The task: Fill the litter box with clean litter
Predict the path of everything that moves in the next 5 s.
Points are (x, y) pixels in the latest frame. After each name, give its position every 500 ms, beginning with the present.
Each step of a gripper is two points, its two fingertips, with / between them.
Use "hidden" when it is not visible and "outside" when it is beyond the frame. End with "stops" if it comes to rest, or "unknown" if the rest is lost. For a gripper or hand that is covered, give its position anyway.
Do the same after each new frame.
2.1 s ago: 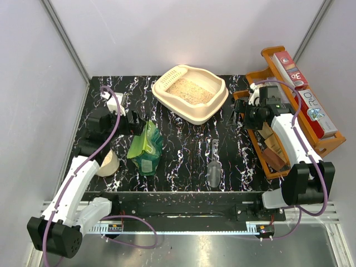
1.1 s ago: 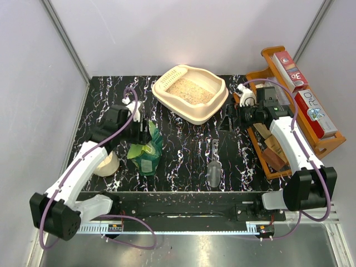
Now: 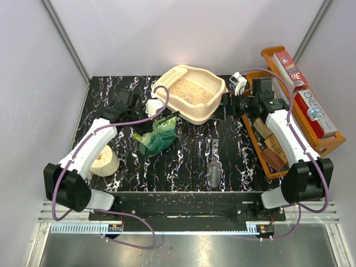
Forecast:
green litter bag: (158, 137) (163, 152) (163, 153) (163, 154) (163, 154) (163, 154) (164, 154) stops
black bag clip: (170, 116) (179, 134) (183, 136) (188, 138) (185, 137) (184, 135) (181, 134) (190, 130) (219, 135) (237, 150) (239, 152)
robot's left gripper: (153, 130)/(153, 130) (154, 130)/(157, 138) (147, 126)/(156, 138) (144, 129)/(156, 139) (143, 128)/(155, 138) (143, 128)/(155, 137) (146, 130)/(157, 140) (148, 134)/(158, 144) (145, 129)/(156, 138) (126, 131)/(139, 126) (144, 138)/(148, 133)
robot's right gripper: (211, 117)/(222, 113) (201, 124)/(206, 110) (183, 137)/(181, 121) (180, 140)/(178, 126) (178, 138)/(177, 130) (178, 135)/(177, 132) (179, 134)/(178, 131) (186, 113)/(187, 110) (228, 135)/(231, 133) (225, 146)/(239, 139) (213, 129)/(226, 119)

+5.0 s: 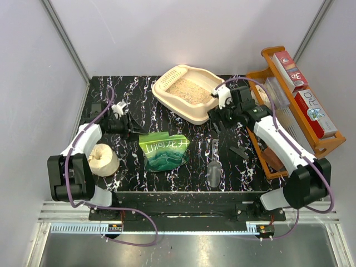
green litter bag: (164, 151) (162, 143) (160, 140) (159, 139) (154, 131) (154, 133) (154, 133) stops
robot's left gripper: (144, 137)/(148, 133) (144, 117)/(144, 117) (142, 113)/(142, 113) (137, 113)/(142, 116) (137, 101)/(143, 114) (144, 117)/(144, 117) (140, 119)/(140, 119) (140, 117)/(140, 117) (135, 116)/(135, 116) stops
robot's right gripper: (212, 128)/(225, 119) (184, 111)/(190, 102) (165, 125)/(168, 114) (155, 118)/(155, 118) (147, 112)/(147, 112) (149, 111)/(151, 104) (164, 111)/(174, 104) (157, 117)/(170, 109) (161, 116)/(176, 107) (171, 107)/(187, 97) (164, 107)/(180, 96)

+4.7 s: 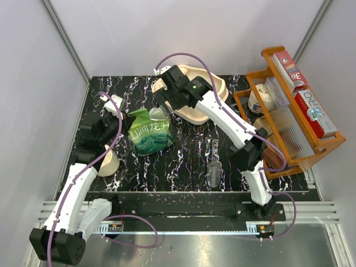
clear plastic scoop: (214, 166) (214, 166) (214, 166) (214, 166) (211, 158) (207, 145) (199, 128) (190, 116) (188, 116) (186, 114) (185, 104)
robot's left gripper: (135, 115)/(135, 115) (135, 116)/(135, 116) (138, 115)/(138, 115) (135, 110)/(142, 115) (134, 111)/(141, 116) (133, 104)/(143, 112) (147, 108)/(154, 125) (164, 108)/(165, 121) (183, 107)/(181, 114) (181, 107)/(181, 107) (169, 91)/(169, 91)
robot's right gripper: (168, 110)/(184, 100) (184, 100)/(199, 90) (226, 168)/(224, 152) (219, 162)/(213, 153) (220, 159)/(214, 153) (221, 157)/(221, 157) (213, 131)/(213, 131) (195, 118)/(195, 118) (194, 119)/(194, 119) (196, 124)/(196, 118) (202, 83)/(211, 76)

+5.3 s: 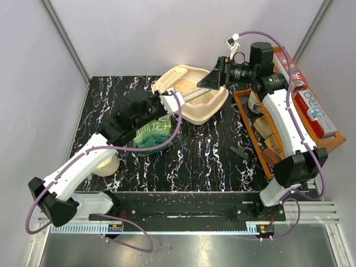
clear plastic scoop: (184, 98) (185, 101) (186, 105) (187, 104) (186, 102) (178, 98) (172, 110) (171, 114) (167, 114) (165, 117) (163, 119)
robot's left gripper: (169, 98)/(169, 98) (175, 100)/(175, 100) (178, 100)/(178, 100) (180, 100)/(180, 100) (152, 87)/(164, 102) (132, 110)/(143, 124) (137, 118)/(139, 122) (142, 121)/(142, 121) (141, 123)/(141, 123) (144, 122)/(144, 122) (146, 121)/(146, 121)
robot's right gripper: (198, 85)/(204, 83) (197, 88)/(201, 88) (196, 92)/(200, 92) (196, 93)/(198, 92) (198, 87)/(200, 86) (181, 91)/(183, 90) (176, 101)/(178, 99) (175, 107)/(177, 105) (168, 111)/(171, 109) (167, 117)/(170, 115) (164, 121)/(166, 121)

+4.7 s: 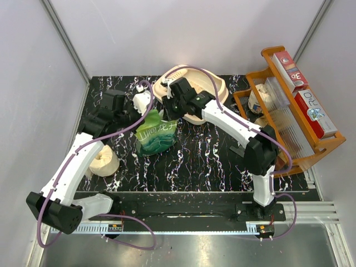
green litter bag: (156, 133) (155, 133) (154, 132) (154, 133) (155, 132) (156, 131) (157, 131) (154, 132) (151, 134) stops
clear plastic scoop: (164, 118) (162, 119) (167, 112) (169, 110) (171, 108) (171, 107) (171, 107) (176, 107) (177, 108) (175, 108) (175, 104)
robot's left gripper: (144, 121)/(144, 121) (145, 120)/(145, 120) (138, 118)/(138, 118) (137, 119)/(137, 119) (138, 119)/(138, 119) (139, 117)/(139, 117) (139, 117)/(139, 117) (138, 118)/(138, 118) (134, 120)/(134, 120) stops
robot's right gripper: (165, 119)/(169, 118) (162, 120)/(164, 121) (173, 104)/(174, 105) (179, 101)/(181, 102) (181, 98)/(183, 101) (181, 95)/(183, 97) (182, 95)/(184, 96) (187, 94)/(189, 96) (191, 96)/(192, 99) (189, 98)/(190, 101) (188, 96)/(189, 99)

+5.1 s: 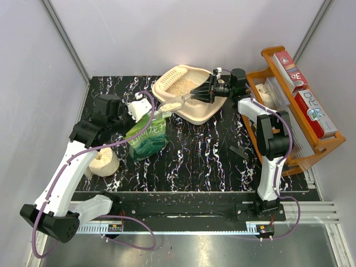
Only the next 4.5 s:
green litter bag: (149, 135) (149, 134) (149, 134) (150, 136) (152, 139) (152, 139) (153, 139) (154, 138) (158, 135) (159, 137)
clear plastic scoop: (176, 103) (182, 89) (193, 82) (202, 81) (210, 84) (192, 94) (173, 106) (168, 118) (170, 112) (167, 120)
robot's left gripper: (132, 122)/(132, 122) (132, 122)/(132, 122) (132, 122)/(132, 122) (133, 123)/(133, 123) (136, 127)/(136, 127) (137, 124)/(137, 124) (138, 124)/(138, 124) (139, 124)/(139, 124) (146, 121)/(146, 121) (149, 122)/(149, 122)
robot's right gripper: (191, 93)/(191, 96) (198, 80)/(198, 83) (208, 76)/(208, 79) (214, 75)/(216, 78) (214, 77)/(217, 78) (200, 76)/(203, 74) (181, 101)/(182, 98) (169, 113)/(171, 111) (170, 106)/(174, 104) (168, 122)/(171, 121)

